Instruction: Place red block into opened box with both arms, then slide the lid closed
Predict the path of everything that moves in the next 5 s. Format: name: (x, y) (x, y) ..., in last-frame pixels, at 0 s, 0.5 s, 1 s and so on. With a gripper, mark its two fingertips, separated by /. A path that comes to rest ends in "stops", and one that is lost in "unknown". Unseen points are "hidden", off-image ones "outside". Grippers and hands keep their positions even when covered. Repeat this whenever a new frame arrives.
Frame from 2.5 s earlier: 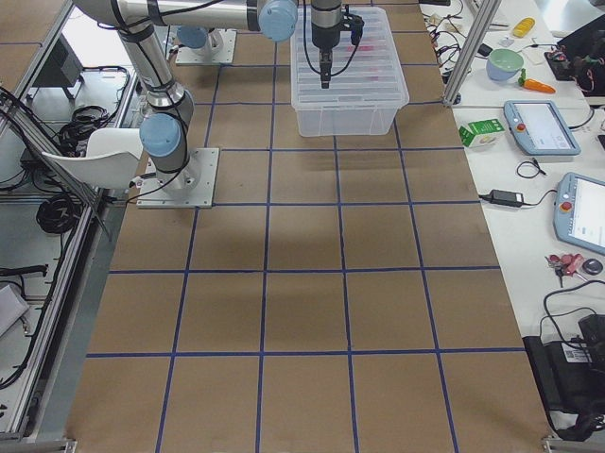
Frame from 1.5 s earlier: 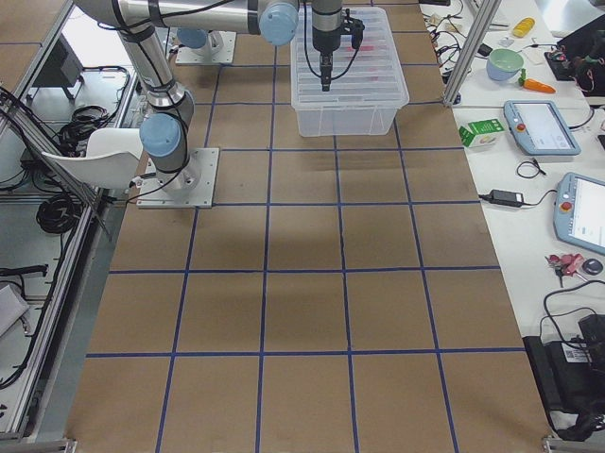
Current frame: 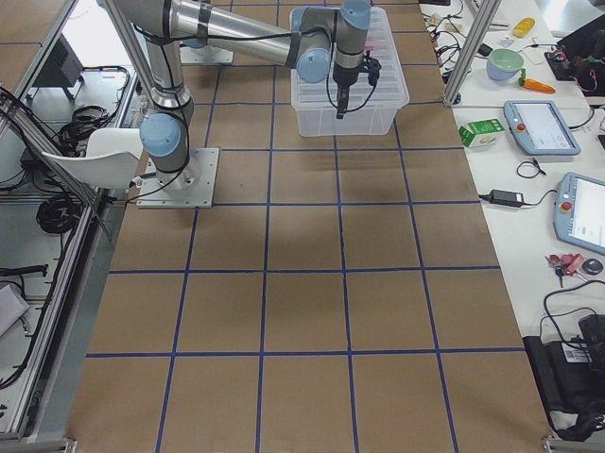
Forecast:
clear plastic box lid: (344, 56) (344, 56) (344, 56) (345, 58) (346, 63) (349, 74) (350, 79) (351, 85) (352, 90) stops
right gripper: (340, 119)/(339, 112) (341, 121)/(340, 115) (341, 123)/(340, 117) (342, 127)/(342, 121) (344, 133)/(344, 126) (348, 148)/(348, 140) (349, 153)/(349, 146) (350, 159)/(349, 151) (351, 164)/(350, 157) stops

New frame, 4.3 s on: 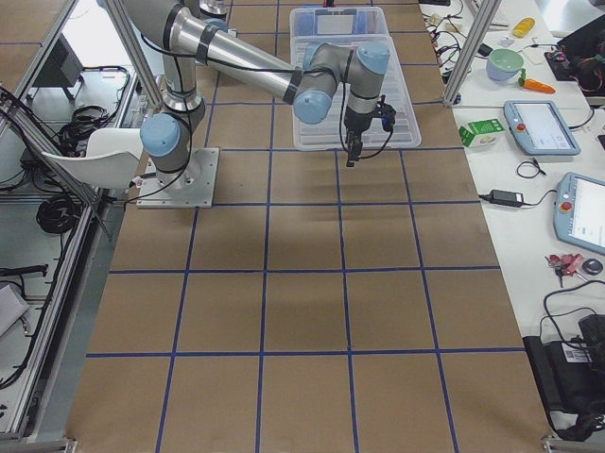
right gripper: (351, 167)/(350, 159) (350, 167)/(349, 159) (349, 167)/(349, 159) (349, 163)/(349, 156) (350, 156)/(349, 148) (349, 153)/(348, 146) (348, 154)/(348, 147) (347, 155)/(347, 147) (346, 155)/(346, 147) (346, 156)/(346, 148) (346, 165)/(346, 157)
left gripper: (332, 4)/(325, 4) (334, 3)/(327, 3) (336, 3)/(329, 3) (336, 12)/(328, 12) (333, 29)/(325, 29) (332, 40)/(324, 40) (331, 48)/(324, 48) (331, 55)/(323, 55) (332, 51)/(322, 51) (332, 37)/(322, 37) outside

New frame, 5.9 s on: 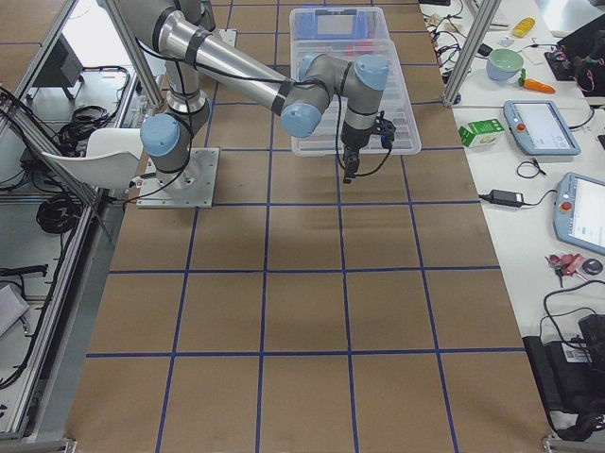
clear plastic box lid: (351, 95) (351, 95) (351, 95) (350, 85) (349, 76) (347, 68) (346, 61) (345, 56) stops
right gripper: (347, 183)/(347, 175) (347, 182)/(347, 174) (347, 180)/(347, 173) (348, 167)/(348, 160) (350, 154)/(350, 147) (348, 145)/(348, 137) (345, 135)/(345, 128) (344, 128)/(344, 122) (344, 123)/(344, 116) (344, 116)/(344, 109) (338, 104)/(338, 97)

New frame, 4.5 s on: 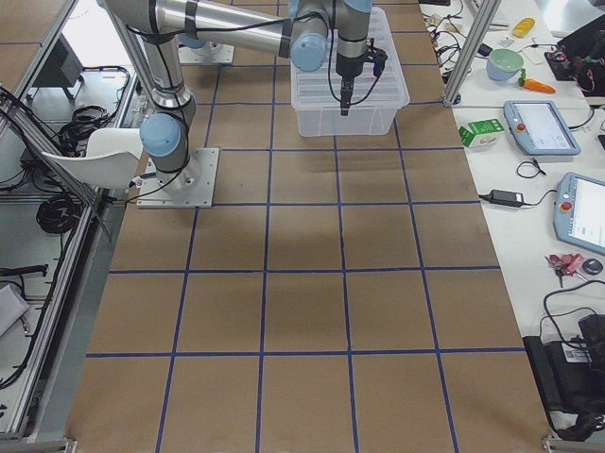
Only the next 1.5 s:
right gripper: (344, 115)/(344, 109) (337, 103)/(337, 97) (330, 93)/(330, 87) (325, 85)/(325, 79)

